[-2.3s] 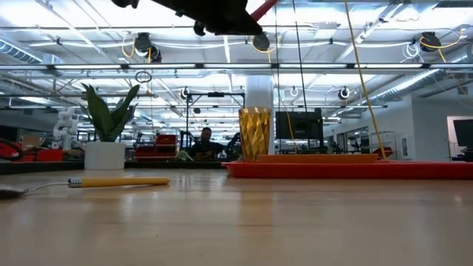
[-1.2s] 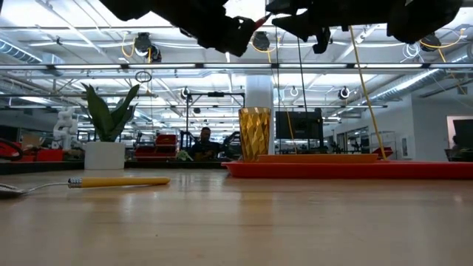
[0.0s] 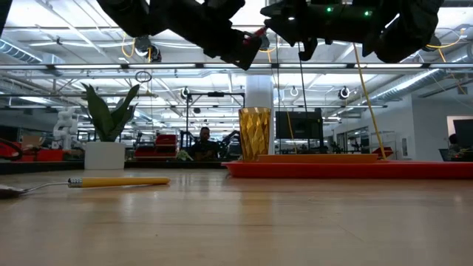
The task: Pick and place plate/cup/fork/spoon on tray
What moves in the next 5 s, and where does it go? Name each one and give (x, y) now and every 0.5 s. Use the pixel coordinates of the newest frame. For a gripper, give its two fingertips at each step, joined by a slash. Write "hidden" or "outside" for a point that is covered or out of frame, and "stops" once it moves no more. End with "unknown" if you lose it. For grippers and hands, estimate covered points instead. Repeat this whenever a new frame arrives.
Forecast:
fork with pink handle: (264, 29) (265, 28) (265, 21) (265, 14) (269, 18) (274, 25) (278, 31) (305, 51) (335, 74) (364, 98) (393, 121)
robot's left gripper: (245, 53)/(246, 53) (243, 51)/(245, 52) (246, 39)/(248, 40) (247, 39)/(248, 40) (246, 39)/(248, 40) (246, 39)/(255, 43) (236, 42)/(249, 50) (216, 30)/(228, 34) (208, 25)/(220, 27) (208, 17)/(220, 18) (210, 5)/(223, 6)
robot's right gripper: (270, 18)/(273, 26) (268, 20)/(270, 23) (268, 16)/(273, 29) (272, 14)/(273, 20) (271, 16)/(272, 18) (273, 14)/(273, 16) (282, 19)/(283, 21) (315, 39)/(316, 40) (333, 73)/(334, 74) (367, 79)/(368, 79) (386, 113)/(388, 113)

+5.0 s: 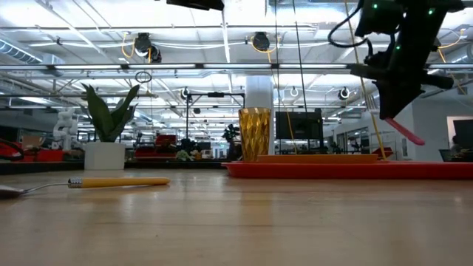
fork with pink handle: (393, 121) (389, 134) (384, 147) (380, 160) (380, 160) hidden hidden hidden hidden hidden hidden
robot's left gripper: (210, 5)/(223, 6) (210, 3)/(223, 3) (210, 4)/(223, 3) (210, 4)/(223, 3) (210, 4)/(223, 3) (210, 3)/(223, 2) (210, 4)/(223, 3) (212, 6)/(225, 3) (210, 12)/(222, 11) (195, 39)/(203, 29) (153, 106)/(154, 91)
robot's right gripper: (386, 113)/(388, 113) (388, 142)/(390, 142) (381, 155)/(382, 155) (378, 160)/(381, 160) (377, 159)/(382, 159) (378, 157)/(383, 157) (399, 149)/(404, 149) (397, 159)/(399, 159) (384, 142)/(386, 143) (372, 121)/(373, 122) (354, 102)/(354, 103)

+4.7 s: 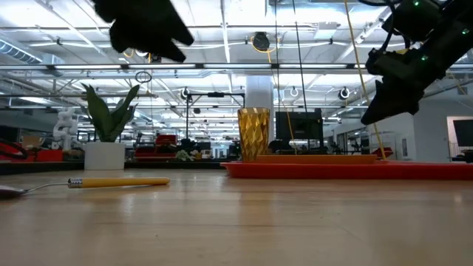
spoon with yellow handle: (80, 185) (80, 185) (80, 185) (80, 185) (83, 186) (87, 186) (124, 170) (174, 149) (206, 138) (209, 137) (210, 137)
robot's left gripper: (185, 58)/(191, 43) (128, 138)/(125, 132) (93, 164)/(92, 168) (72, 188)/(68, 198) (48, 201)/(45, 206) (66, 203)/(64, 205) (125, 166)/(125, 167) (183, 152)/(183, 153) (205, 142)/(205, 142) (207, 140)/(207, 141) (209, 140)/(209, 141)
robot's right gripper: (367, 115)/(367, 116) (349, 97)/(349, 98) (349, 97)/(349, 98) (349, 97)/(349, 98) (349, 97)/(349, 98) (347, 94)/(348, 95) (331, 68)/(329, 77) (300, 83)/(294, 93) (266, 108)/(263, 114) (263, 122)/(260, 125) (262, 123)/(261, 124)

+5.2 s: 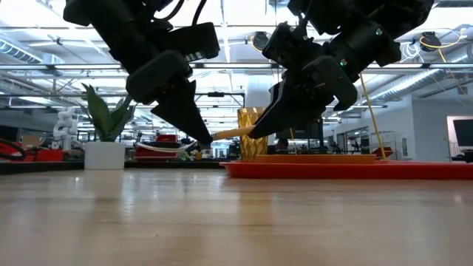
spoon with yellow handle: (211, 137) (257, 135) (313, 125) (361, 111) (386, 118) (396, 132) (399, 137) (405, 143) (409, 149) (412, 155) (415, 160)
robot's left gripper: (209, 140)/(209, 141) (210, 101)/(213, 100) (205, 66)/(208, 62) (200, 71)/(201, 68) (203, 68)/(205, 65) (203, 68)/(205, 65) (203, 68)/(205, 65) (212, 60)/(214, 57) (216, 55)/(218, 52) stops
robot's right gripper: (263, 125)/(262, 126) (280, 126)/(280, 127) (351, 105)/(352, 105) (385, 90)/(388, 91) (407, 102)/(411, 101) (413, 114)/(418, 113) (414, 121)/(419, 120) (419, 130)/(425, 129) (413, 135)/(418, 134) (415, 138)/(421, 137) (429, 157)/(436, 156)

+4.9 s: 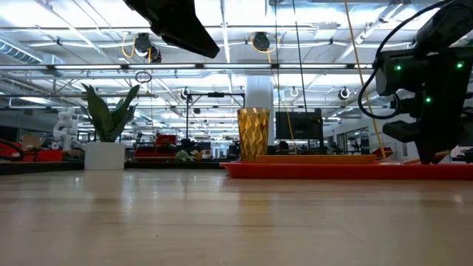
robot's right gripper: (429, 154)/(436, 153) (431, 162)/(438, 160) (422, 161)/(436, 158) (417, 158)/(423, 157) (413, 156)/(414, 156) (413, 158)/(415, 158) (410, 161)/(412, 161) (403, 159)/(405, 159) (382, 144)/(383, 144) (404, 163)/(405, 163) (402, 162)/(403, 161)

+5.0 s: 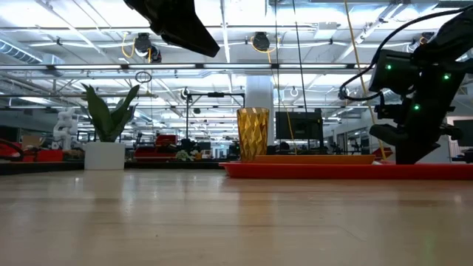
robot's left gripper: (216, 54)/(218, 51) (216, 54)/(218, 51) (186, 76)/(186, 75) (178, 91)/(178, 91) (159, 86)/(159, 86) (139, 72)/(138, 72) (122, 83)/(121, 82) (116, 80)/(115, 79) (118, 76)/(117, 75) stops
robot's right gripper: (402, 162)/(403, 161) (350, 108)/(351, 108) (328, 71)/(328, 72) (349, 68)/(348, 69) (361, 65)/(360, 65) (369, 52)/(368, 53) (371, 49)/(370, 50) (373, 49)/(372, 49) (379, 48)/(378, 49) (381, 54)/(380, 55) (372, 72)/(372, 72)

